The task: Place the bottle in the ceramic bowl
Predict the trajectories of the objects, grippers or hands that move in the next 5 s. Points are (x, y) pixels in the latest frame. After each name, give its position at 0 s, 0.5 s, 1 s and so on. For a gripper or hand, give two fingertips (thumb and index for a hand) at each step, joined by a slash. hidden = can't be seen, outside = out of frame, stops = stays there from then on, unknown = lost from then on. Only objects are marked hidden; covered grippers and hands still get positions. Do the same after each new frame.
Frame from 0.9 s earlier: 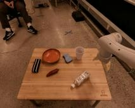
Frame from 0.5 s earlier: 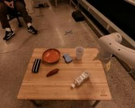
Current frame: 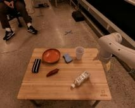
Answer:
clear plastic bottle: (81, 79) (81, 79) (81, 79) (81, 79) (81, 79) (81, 79) (81, 79) (80, 79) (79, 74) (76, 68) (72, 62)
robot's right gripper: (104, 70)/(92, 61) (104, 70)/(92, 61) (99, 75)/(87, 66) (93, 79)/(81, 71) (89, 80)/(77, 73) (86, 82)/(75, 75) (84, 83)/(73, 77) (80, 80)/(75, 77) (77, 75)/(75, 74) (73, 70)/(72, 69) (68, 63)/(67, 62)

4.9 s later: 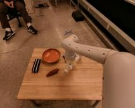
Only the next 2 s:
clear plastic bottle: (73, 63) (68, 59) (63, 55) (59, 54) (56, 54)
human hand on the left: (11, 4)/(13, 8) (11, 4)/(13, 8) (11, 4)/(13, 8) (9, 4)/(11, 8) (8, 4)/(8, 9)
human hand on the right: (11, 3)/(13, 7) (11, 3)/(13, 7) (11, 3)/(13, 7) (10, 3)/(12, 8) (9, 4)/(9, 8)
robot's right gripper: (69, 64)/(68, 64) (64, 57)/(63, 57) (61, 55)/(60, 54) (59, 55)/(52, 53) (60, 56)/(51, 53)

